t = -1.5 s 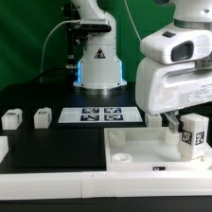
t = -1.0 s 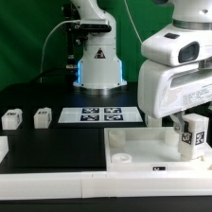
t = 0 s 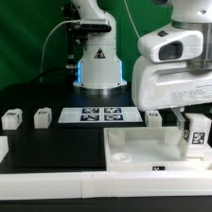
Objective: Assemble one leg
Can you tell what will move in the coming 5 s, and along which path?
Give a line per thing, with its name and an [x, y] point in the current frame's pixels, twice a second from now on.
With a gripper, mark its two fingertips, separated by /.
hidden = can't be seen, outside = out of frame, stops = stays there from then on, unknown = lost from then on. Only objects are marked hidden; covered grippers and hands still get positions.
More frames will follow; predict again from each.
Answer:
white table leg with tags: [195, 137] [194, 137] [193, 137] [192, 137] [192, 137] [192, 137] [193, 137] [193, 136] [193, 136] [194, 136] [191, 137]
gripper: [187, 128]/[206, 126] [190, 126]/[210, 129] [192, 124]/[210, 130] [181, 124]/outside [176, 130]/outside [179, 134]/[209, 123] [187, 131]/[201, 126] [185, 131]/[200, 126] [184, 129]/[204, 129] [188, 127]/[206, 132] [187, 126]/[208, 133]

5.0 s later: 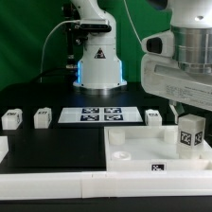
gripper: [187, 126]/[208, 133] [174, 129]/outside [174, 135]/[209, 126] [177, 138]/[203, 124] [184, 134]/[196, 128] [183, 133]/[198, 129] [183, 130]/[202, 131] [186, 128]/[203, 133] [181, 125]/[210, 137] [173, 127]/outside [171, 133]/[210, 129]

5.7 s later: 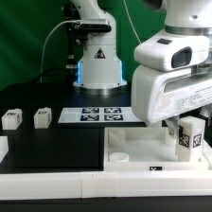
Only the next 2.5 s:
white table leg with tags: [190, 139] [191, 139] [192, 139] [188, 138] [176, 138] [172, 138]
white square tabletop: [154, 150] [155, 150] [156, 150] [151, 147] [142, 145] [139, 149]
gripper: [177, 136]/[201, 127] [182, 134]/[196, 129] [183, 133]/[200, 130] [182, 130]/[201, 132] [167, 127]/[184, 133] [159, 124]/[186, 136]

